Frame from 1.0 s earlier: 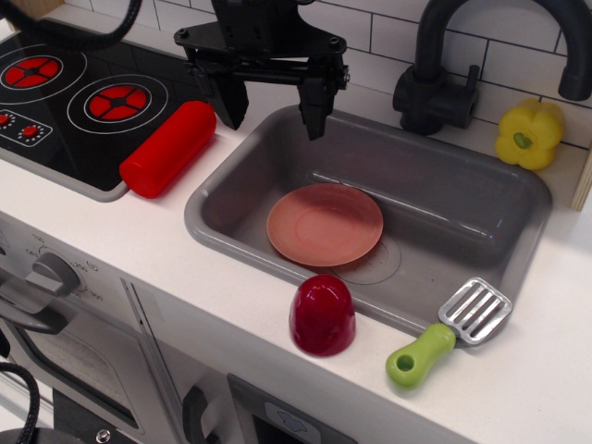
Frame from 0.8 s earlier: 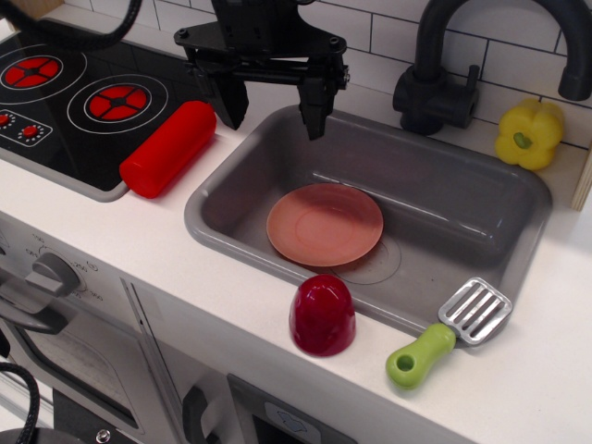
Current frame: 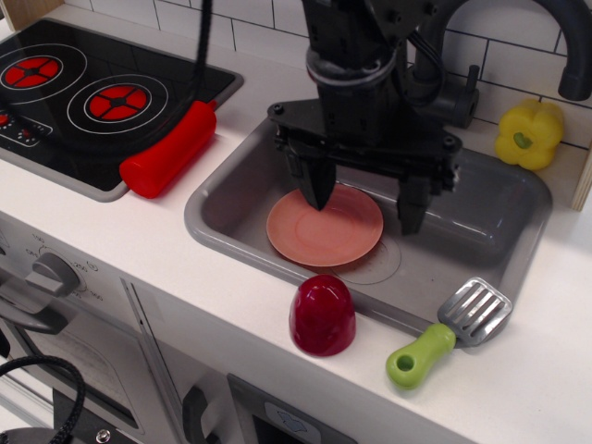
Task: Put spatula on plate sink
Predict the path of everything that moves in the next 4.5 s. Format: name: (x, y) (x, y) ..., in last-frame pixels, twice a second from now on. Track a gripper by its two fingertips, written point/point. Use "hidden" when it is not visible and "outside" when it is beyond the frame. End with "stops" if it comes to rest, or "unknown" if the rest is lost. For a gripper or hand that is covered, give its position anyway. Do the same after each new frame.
green-handled spatula: (450, 332) (450, 332) (450, 332) (447, 333) (445, 335) (466, 261) (399, 195) (346, 187) (329, 209) (326, 218)
black robot gripper: (319, 209)/(410, 233) (359, 282)/(456, 323) (387, 334)/(483, 383) (397, 351)/(469, 386) (408, 368)/(455, 388) (435, 294)/(482, 302) (373, 228)/(412, 230) (325, 216)/(361, 218) (308, 235)/(343, 237) (293, 213)/(360, 216)

